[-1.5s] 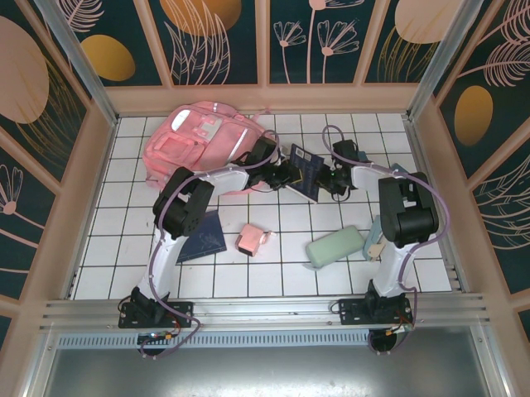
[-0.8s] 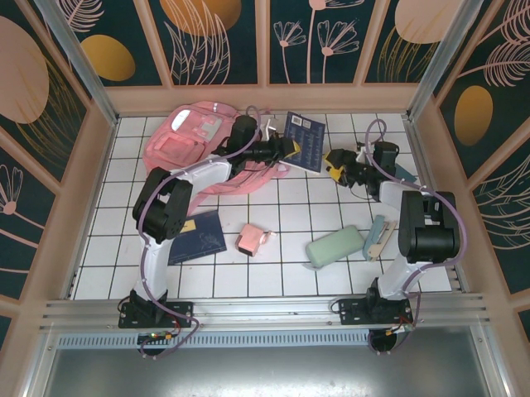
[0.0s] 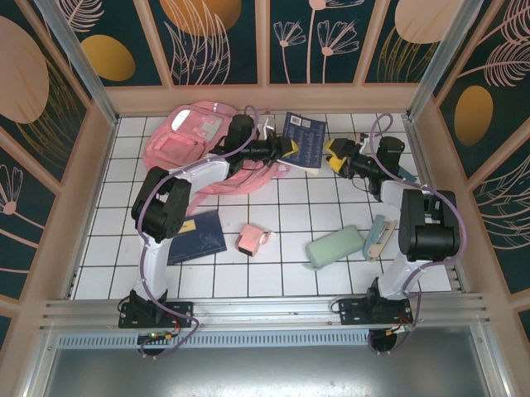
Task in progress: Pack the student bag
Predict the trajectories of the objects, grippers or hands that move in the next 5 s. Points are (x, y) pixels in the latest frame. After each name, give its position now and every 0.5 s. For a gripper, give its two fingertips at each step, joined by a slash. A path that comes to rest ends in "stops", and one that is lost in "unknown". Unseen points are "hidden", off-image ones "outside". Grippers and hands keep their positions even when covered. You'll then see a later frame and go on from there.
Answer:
pink backpack: (209, 148) (209, 148) (210, 148) (210, 148) (210, 148) (210, 148) (211, 146) (213, 144) stops
navy book with barcode: (302, 142) (303, 146) (303, 150) (304, 154) (302, 155) (301, 156) (294, 154) (260, 143) hidden hidden hidden
robot's left gripper: (295, 150)/(296, 149) (297, 148)/(298, 146) (292, 154)/(295, 150) (243, 139)/(253, 137) (238, 151)/(251, 154) (243, 156)/(243, 156) (233, 130)/(234, 131) (221, 112)/(222, 112) (223, 108)/(224, 108) stops
robot's right gripper: (325, 145)/(327, 157) (314, 145)/(315, 158) (315, 149)/(315, 150) (318, 155)/(318, 156) (317, 157)/(317, 158) (315, 158)/(316, 159) (312, 156)/(312, 157) (272, 140)/(273, 141) (233, 137)/(233, 138) (214, 134)/(218, 140) (224, 134)/(234, 144)

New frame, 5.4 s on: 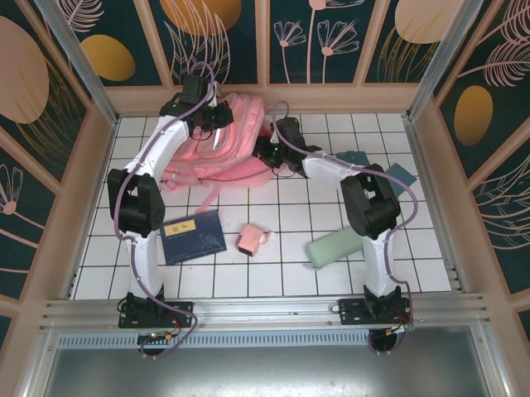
pink backpack: (217, 144) (218, 144) (219, 142) (217, 143) (215, 143) (205, 146) (201, 147) stops
navy book with yellow label: (193, 237) (193, 237) (193, 237) (218, 222) (253, 202) (289, 197) (304, 195) (304, 195) (300, 191) (291, 183) (289, 183)
robot's left gripper: (228, 118)/(228, 118) (226, 118)/(226, 118) (224, 113)/(224, 112) (224, 113)/(225, 113) (226, 118)/(226, 118) (226, 130)/(226, 130) (227, 152)/(236, 150) (278, 185)/(280, 185) (285, 179)/(285, 179) (280, 159)/(282, 159) (273, 160)/(279, 159)
robot's right gripper: (246, 148)/(256, 155) (231, 180)/(232, 180) (208, 213)/(209, 213) (211, 214)/(211, 214) (274, 193)/(275, 193) (322, 189)/(323, 189) (327, 189)/(328, 189) (327, 189)/(327, 189) (324, 189)/(324, 190) (299, 198)/(300, 198) (301, 180)/(308, 183)

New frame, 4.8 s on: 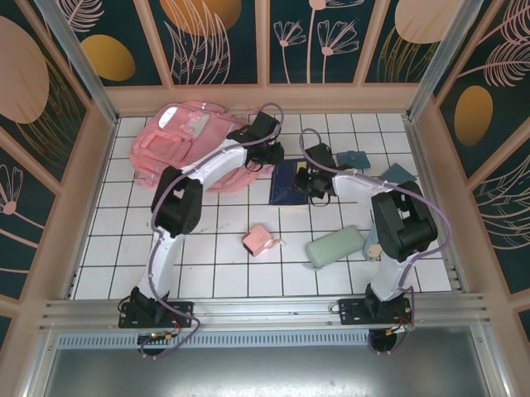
navy book with yellow label: (289, 183) (290, 183) (290, 184) (290, 182) (292, 177) (296, 156) (302, 146) (302, 143) (302, 146) (305, 149) (307, 151)
robot's left gripper: (273, 157)/(279, 157) (268, 177)/(275, 176) (268, 184)/(275, 183) (273, 184)/(278, 183) (284, 180)/(285, 179) (287, 159)/(288, 158) (292, 149)/(292, 148) (293, 145)/(293, 144) (291, 148)/(292, 147) (256, 139)/(263, 136) (221, 141)/(234, 141)
robot's right gripper: (296, 185)/(302, 187) (305, 183)/(312, 187) (304, 186)/(311, 189) (304, 186)/(310, 188) (304, 183)/(311, 187) (318, 160)/(328, 171) (314, 152)/(318, 163) (312, 149)/(313, 160) (315, 151)/(315, 152) (320, 152)/(320, 153) (320, 154)/(320, 156)

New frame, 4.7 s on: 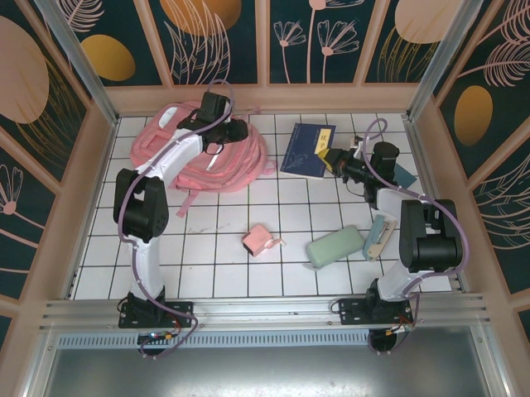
pink backpack: (199, 146) (199, 146) (199, 146) (199, 146) (199, 146) (202, 145) (206, 143) (211, 141) (212, 141) (213, 143) (214, 147)
navy book with yellow label: (307, 151) (307, 152) (307, 153) (305, 154) (302, 153) (289, 150) (259, 142) (227, 134) hidden hidden hidden
robot's left gripper: (233, 133)/(243, 131) (222, 147)/(235, 148) (223, 147)/(235, 148) (231, 146)/(242, 147) (233, 151)/(233, 151) (223, 126)/(223, 126) (210, 102)/(210, 102) (212, 101)/(212, 101) (214, 102)/(214, 102) (214, 105)/(214, 105) (220, 119)/(220, 119)
robot's right gripper: (320, 154)/(320, 155) (320, 155)/(320, 156) (318, 157)/(319, 158) (317, 156)/(318, 157) (314, 156)/(315, 157) (304, 153)/(304, 154) (264, 141)/(265, 142) (234, 135)/(235, 137) (214, 138)/(220, 145) (224, 137)/(234, 145) (287, 142)/(298, 151)

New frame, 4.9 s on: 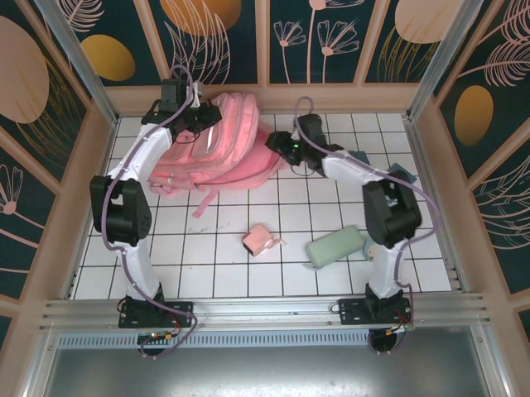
small teal notebook: (393, 183) (388, 181) (384, 180) (368, 179) (315, 178) (307, 177) (307, 177) (307, 177) (305, 175) (301, 168) (311, 163)
robot's left gripper: (218, 115)/(218, 115) (219, 134)/(226, 131) (215, 134)/(226, 129) (216, 134)/(227, 129) (223, 137)/(234, 132) (258, 147)/(266, 145) (280, 170)/(288, 169) (283, 175)/(291, 174) (283, 176)/(287, 175) (283, 174)/(287, 174) (272, 158)/(282, 159)
robot's right gripper: (267, 143)/(278, 151) (363, 157)/(373, 168) (386, 179)/(394, 189) (356, 175)/(363, 184) (294, 170)/(303, 178) (319, 163)/(329, 171) (330, 168)/(338, 176) (322, 175)/(330, 182) (318, 172)/(325, 179) (310, 171)/(313, 174) (318, 163)/(320, 165)

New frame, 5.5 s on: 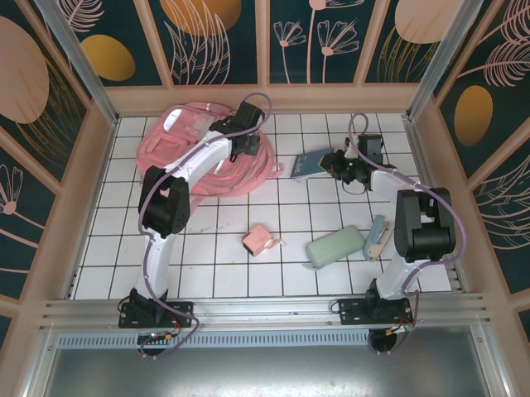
pink backpack: (205, 150) (207, 149) (210, 147) (214, 143) (219, 141) (219, 141) (221, 143) (224, 145) stops
small teal notebook: (313, 164) (302, 157) (286, 149) (256, 138) hidden hidden hidden hidden hidden hidden hidden
green pencil case: (335, 246) (335, 246) (335, 246) (335, 246) (335, 246) (335, 246) (335, 246) (335, 246) (335, 246) (327, 236) (318, 204)
robot's left gripper: (237, 143)/(251, 146) (240, 153)/(240, 153) (227, 117)/(227, 117) (221, 106)/(221, 106) (226, 104)/(226, 104) (224, 104)/(224, 104) (225, 107)/(225, 107) (229, 113)/(229, 113) (231, 119)/(231, 119) stops
robot's right gripper: (320, 163)/(322, 165) (314, 162)/(316, 164) (296, 148)/(297, 150) (268, 139)/(269, 141) (227, 131)/(228, 134) (228, 137)/(237, 145) (266, 144)/(277, 154) (311, 169)/(327, 182) (329, 213)/(345, 228) (328, 222)/(344, 237) (311, 181)/(328, 191)

